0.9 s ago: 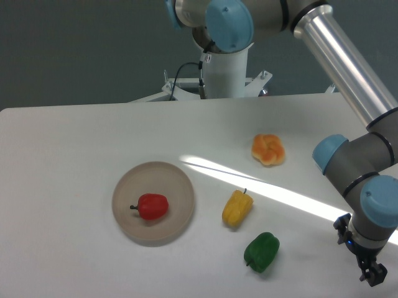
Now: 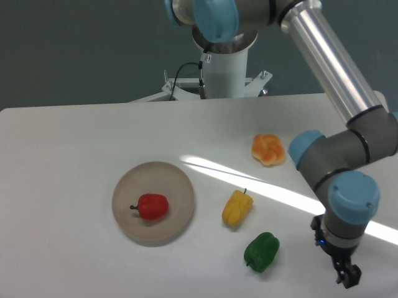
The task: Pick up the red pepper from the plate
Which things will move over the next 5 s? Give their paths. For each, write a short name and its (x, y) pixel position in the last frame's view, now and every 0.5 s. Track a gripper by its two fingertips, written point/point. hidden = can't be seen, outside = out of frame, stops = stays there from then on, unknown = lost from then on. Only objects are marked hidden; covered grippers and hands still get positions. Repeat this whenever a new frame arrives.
red pepper: (152, 207) (152, 207) (152, 207) (152, 207) (152, 207) (152, 207) (152, 207) (152, 207) (153, 207) (153, 207) (175, 206)
robot gripper: (350, 286)/(340, 258) (285, 253)/(275, 228) (201, 216)/(193, 192) (167, 211)/(160, 188) (160, 217)/(154, 193) (156, 221)/(150, 196) (155, 223)/(150, 198) (154, 225)/(151, 199) (154, 224)/(151, 201) (154, 223)/(152, 202) (177, 223)/(174, 202)

